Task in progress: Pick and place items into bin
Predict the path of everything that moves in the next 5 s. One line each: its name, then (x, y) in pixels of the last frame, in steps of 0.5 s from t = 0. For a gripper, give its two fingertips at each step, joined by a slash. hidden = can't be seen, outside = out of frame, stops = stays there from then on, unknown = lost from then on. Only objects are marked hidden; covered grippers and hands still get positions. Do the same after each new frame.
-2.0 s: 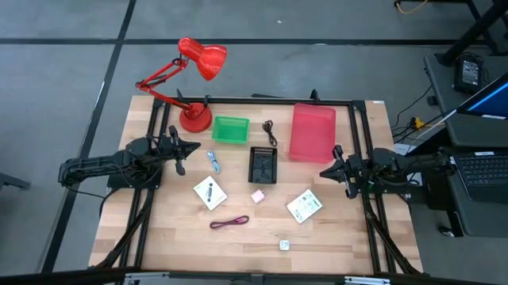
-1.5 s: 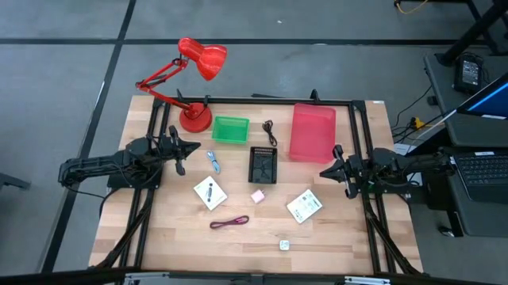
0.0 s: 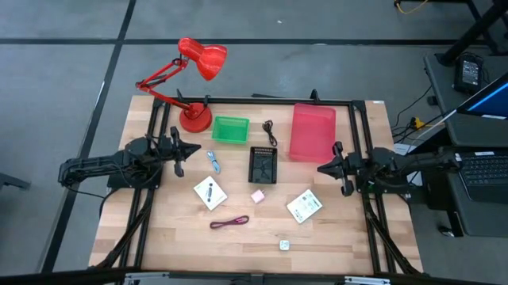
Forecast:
robot's left gripper: (201, 147)/(201, 147) (205, 147)/(205, 147) (211, 153)/(211, 153) (211, 165)/(211, 165) (209, 173)/(209, 174) (207, 180)/(207, 180) (201, 184)/(201, 184) (195, 186)/(195, 186) stops
robot's right gripper: (318, 169)/(318, 169) (314, 164)/(314, 164) (300, 172)/(300, 172) (284, 177)/(284, 177) (262, 181)/(262, 180) (243, 184)/(243, 184) (239, 184)/(239, 184) stops

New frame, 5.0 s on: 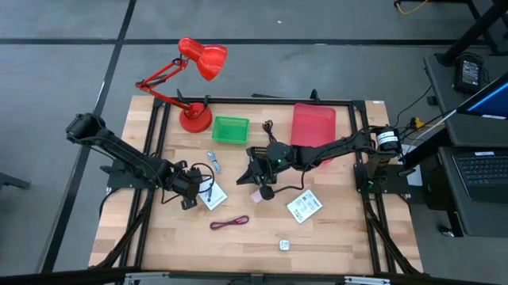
robot's right gripper: (237, 183)/(237, 183) (237, 183)/(237, 183) (237, 183)/(237, 183) (237, 192)/(237, 191) (237, 199)/(236, 193) (227, 203)/(226, 198) (227, 200)/(226, 196) (226, 198)/(224, 190) (227, 202)/(224, 193) (226, 199)/(224, 191) (223, 197)/(220, 189)

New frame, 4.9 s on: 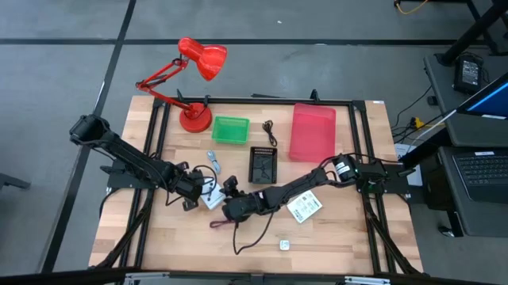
white booklet with pen picture: (211, 192) (212, 191) (213, 187) (215, 179) (235, 164) (259, 145) (284, 129) (298, 127) (307, 126) stops
robot's left gripper: (195, 189)/(195, 190) (196, 190)/(196, 190) (196, 188)/(196, 188) (198, 182)/(198, 182) (206, 177)/(206, 177) (211, 174)/(211, 174) stops
robot's right gripper: (224, 198)/(221, 190) (222, 196)/(220, 190) (223, 190)/(222, 189) (226, 182)/(226, 182) (242, 173)/(242, 172) (272, 149)/(272, 148) (292, 136)/(292, 135) (306, 135)/(306, 134) (314, 136)/(315, 135) (313, 132)/(314, 131) (315, 132)/(315, 131)

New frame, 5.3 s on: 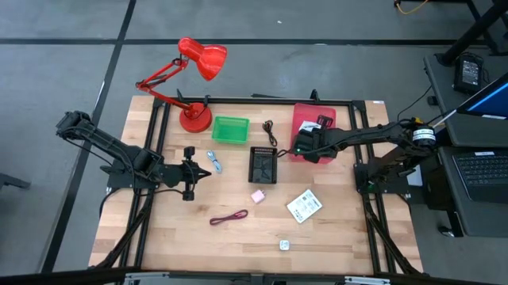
robot's right gripper: (314, 133)/(315, 133) (313, 135)/(315, 130) (313, 135)/(315, 130) (303, 132)/(306, 127) (280, 138)/(282, 133) (272, 134)/(275, 130) (267, 131)/(270, 127) (268, 134)/(271, 131) stops

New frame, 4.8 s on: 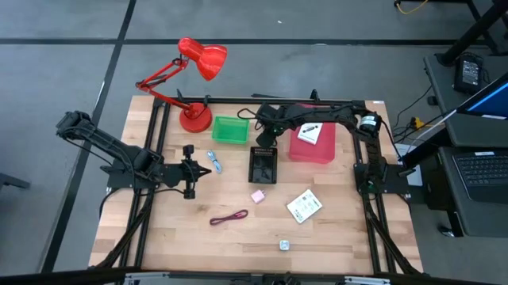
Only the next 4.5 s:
coiled black cable: (270, 132) (271, 131) hidden hidden (254, 118) (241, 126) (230, 135) (229, 137) stops
robot's left gripper: (211, 171)/(211, 171) (211, 171)/(211, 171) (211, 171)/(211, 171) (211, 171)/(211, 171) (214, 162)/(214, 162) (218, 143)/(219, 144) (226, 136)/(228, 143) (236, 136)/(238, 144) stops
robot's right gripper: (268, 135)/(271, 132) (268, 136)/(271, 133) (270, 135)/(270, 135) (269, 129)/(269, 128) (261, 122)/(261, 122) (245, 130)/(245, 130) (235, 141)/(235, 141) stops

